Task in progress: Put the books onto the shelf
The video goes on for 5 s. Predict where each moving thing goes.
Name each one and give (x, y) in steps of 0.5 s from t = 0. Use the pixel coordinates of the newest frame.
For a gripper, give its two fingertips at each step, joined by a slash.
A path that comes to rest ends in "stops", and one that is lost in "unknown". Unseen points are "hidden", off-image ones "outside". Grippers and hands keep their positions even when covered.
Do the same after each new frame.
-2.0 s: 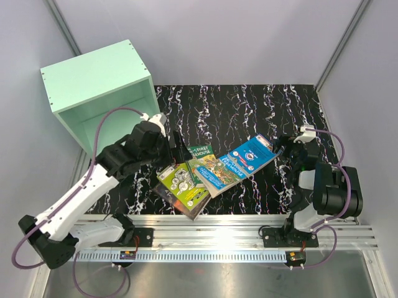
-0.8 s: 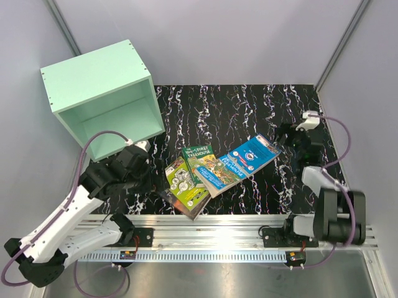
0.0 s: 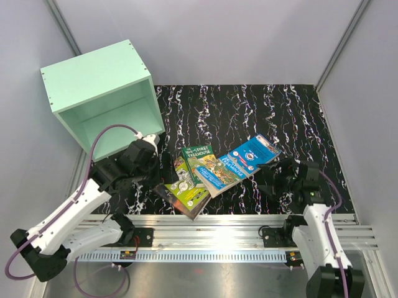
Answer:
blue 26-Storey Treehouse book: (221, 173) (221, 173) (221, 173) (221, 175) (222, 176) (220, 178) (214, 165) (204, 160) (192, 160) (158, 148) (147, 131)
blue book with round emblem: (254, 155) (254, 155) (254, 155) (252, 149) (250, 143) stops
robot's left gripper: (156, 180)/(178, 178) (153, 184)/(175, 183) (147, 188)/(169, 186) (145, 191)/(167, 189) (145, 191)/(168, 189) (177, 179)/(194, 179) (196, 181)/(207, 180) (203, 178)/(206, 178) (187, 178)/(190, 178) (159, 165)/(162, 163) (151, 145)/(154, 143)
robot's right gripper: (257, 165)/(259, 185) (235, 183)/(241, 202) (233, 167)/(239, 184) (225, 172)/(229, 183) (232, 176)/(234, 179) (229, 173)/(231, 176) (219, 159)/(220, 163) (216, 157)/(216, 161) (213, 154)/(221, 167) (222, 168)/(234, 180) (228, 174)/(242, 182)

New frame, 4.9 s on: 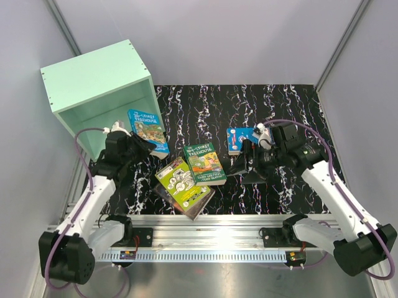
blue 26-Storey Treehouse book: (149, 133) (134, 119) (137, 115) (140, 111) stops
dark green 104-Storey Treehouse book: (205, 164) (205, 164) (205, 164) (205, 164) (205, 164) (205, 164) (206, 164) (206, 164) (208, 163) (203, 161) (161, 136)
robot's left gripper: (152, 147)/(154, 145) (142, 130)/(143, 128) (149, 116)/(149, 113) (150, 122)/(153, 112) (152, 131)/(156, 120) (147, 130)/(154, 117) (175, 158)/(187, 149) (189, 180)/(202, 172) (202, 174)/(206, 170) (204, 174)/(206, 172) (159, 149)/(161, 147)
robot's right gripper: (228, 174)/(242, 181) (228, 172)/(245, 177) (228, 169)/(247, 172) (227, 167)/(246, 171) (227, 166)/(246, 171) (227, 168)/(246, 173) (218, 164)/(236, 171) (217, 170)/(232, 178) (221, 175)/(224, 177) (222, 175)/(226, 178) (223, 158)/(241, 166)

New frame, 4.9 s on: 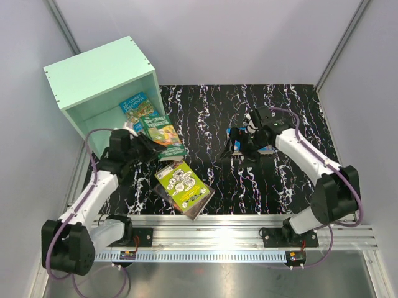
dark green 104-Storey Treehouse book: (163, 137) (147, 126) (140, 116) (138, 108) stops
lime green book: (183, 184) (183, 184) (183, 184) (183, 184) (183, 184) (183, 184) (183, 184) (183, 184) (183, 184) (188, 184) (193, 182)
robot's left gripper: (165, 150)/(167, 148) (148, 138)/(149, 135) (142, 128)/(143, 126) (141, 115)/(142, 112) (139, 115)/(142, 108) (134, 124)/(143, 110) (135, 144)/(149, 130) (158, 177)/(174, 165) (160, 189)/(176, 177) (172, 181)/(188, 170) (176, 179)/(192, 168)
robot's right gripper: (222, 158)/(239, 167) (227, 171)/(246, 179) (230, 175)/(249, 181) (233, 173)/(253, 179) (235, 170)/(254, 178) (234, 169)/(253, 177) (231, 168)/(249, 177) (208, 163)/(223, 171) (195, 171)/(211, 177) (193, 174)/(209, 181) (199, 178)/(204, 180)

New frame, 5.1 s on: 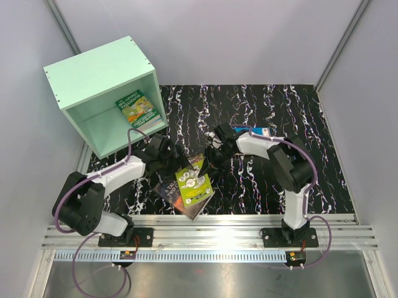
lime green book: (193, 181) (196, 160) (196, 128) (194, 126) (193, 123) (176, 115) (149, 89) (130, 59) (121, 51) (117, 60) (111, 64)
robot's left gripper: (176, 178)/(193, 168) (175, 163)/(193, 154) (185, 128)/(197, 120) (190, 116)/(196, 112) (186, 116)/(190, 115) (183, 118)/(186, 117) (142, 90)/(145, 88) (116, 39)/(117, 36) (119, 52)/(119, 48) (108, 59)/(110, 40) (97, 68)/(102, 48)
robot's right gripper: (200, 177)/(204, 179) (201, 157)/(205, 159) (202, 125)/(205, 127) (202, 121)/(203, 124) (201, 121)/(203, 124) (199, 123)/(201, 126) (201, 120)/(208, 132) (208, 130)/(215, 142) (212, 129)/(220, 142) stops

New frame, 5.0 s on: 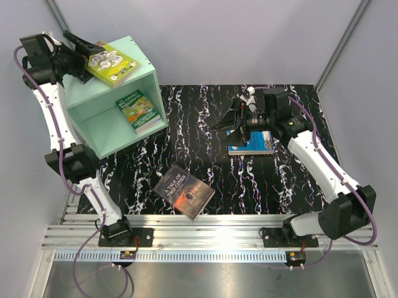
lime green book: (111, 64) (108, 69) (108, 70) (109, 70) (123, 60) stops
robot's left gripper: (97, 68)/(102, 48) (71, 84)/(86, 65) (80, 92)/(95, 73) (84, 80)/(98, 62) (100, 66)/(113, 49) (103, 60)/(114, 43) (94, 78)/(106, 58) (125, 148)/(141, 133) (145, 209)/(159, 193) (160, 207)/(172, 192) (179, 205)/(193, 191)
robot's right gripper: (212, 129)/(220, 142) (211, 134)/(219, 147) (211, 137)/(219, 150) (212, 141)/(221, 154) (214, 138)/(223, 151) (215, 136)/(225, 150) (216, 137)/(225, 150) (209, 162)/(223, 173) (202, 179)/(218, 186) (192, 187)/(208, 193) (195, 192)/(200, 194)

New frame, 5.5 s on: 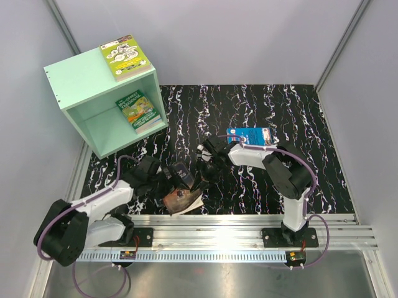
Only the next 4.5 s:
dark A Tale of Two Cities book: (180, 189) (177, 179) (167, 110) (133, 35) (118, 35) (115, 41) (111, 53) (113, 56) (110, 59) (105, 64)
robot's left gripper: (175, 201)/(189, 188) (174, 186)/(176, 184) (175, 120)/(178, 119) (138, 44)/(140, 41) (123, 42)/(123, 39) (115, 47)/(114, 43) (112, 58)/(112, 54) (112, 60)/(109, 39) (105, 73)/(104, 51) (96, 83)/(101, 62)
robot's right gripper: (193, 192)/(194, 193) (191, 188)/(192, 189) (195, 179)/(212, 183) (222, 176)/(240, 182) (224, 177)/(243, 183) (222, 178)/(241, 184) stops

